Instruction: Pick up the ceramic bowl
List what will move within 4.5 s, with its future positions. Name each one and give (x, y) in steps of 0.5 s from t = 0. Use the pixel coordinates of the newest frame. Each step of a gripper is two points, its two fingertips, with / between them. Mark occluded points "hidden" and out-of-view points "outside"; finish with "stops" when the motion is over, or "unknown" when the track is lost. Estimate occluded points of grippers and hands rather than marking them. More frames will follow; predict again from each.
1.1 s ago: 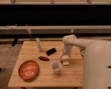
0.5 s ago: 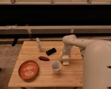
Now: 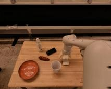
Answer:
orange ceramic bowl: (28, 70) (28, 70) (28, 70) (28, 70) (28, 70) (28, 70) (28, 70) (29, 71) (29, 73) (29, 74)
robot's right gripper: (59, 59)/(70, 58) (59, 59)/(70, 58) (59, 59)/(70, 58) (57, 58)/(67, 57) (44, 59)/(55, 56) (36, 68)/(47, 62) (32, 73)/(42, 66) (32, 74)/(39, 69) (36, 70)/(37, 69) (36, 66)/(37, 65)

